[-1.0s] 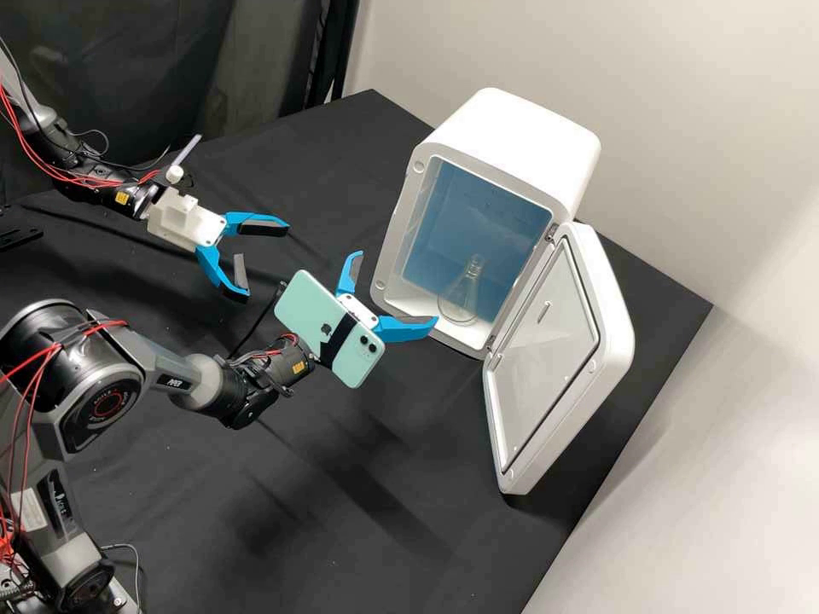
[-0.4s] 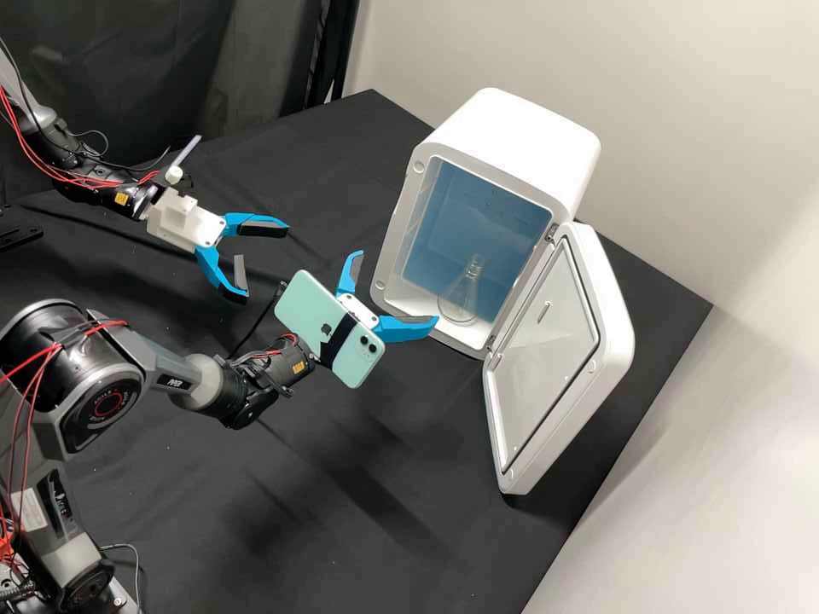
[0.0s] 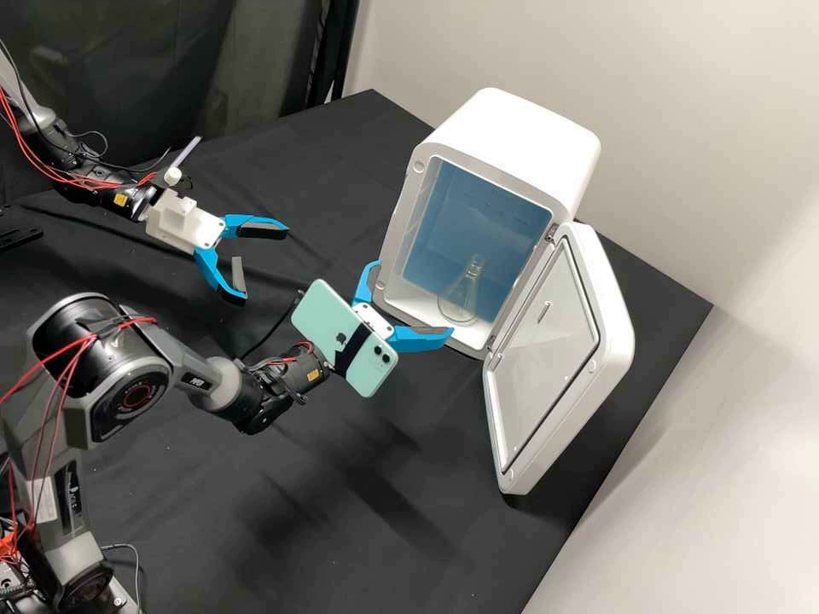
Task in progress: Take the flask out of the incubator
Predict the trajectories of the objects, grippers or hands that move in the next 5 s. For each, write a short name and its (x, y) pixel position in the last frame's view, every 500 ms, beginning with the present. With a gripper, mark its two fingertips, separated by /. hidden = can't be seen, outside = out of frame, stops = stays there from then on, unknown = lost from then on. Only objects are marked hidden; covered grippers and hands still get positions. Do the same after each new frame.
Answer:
right gripper: (380, 262)/(454, 329) (391, 262)/(464, 324) (389, 258)/(462, 320) (387, 258)/(460, 318) (386, 263)/(458, 321) (378, 272)/(450, 329) (379, 279)/(450, 334) (385, 281)/(455, 333) (390, 283)/(459, 333) stops

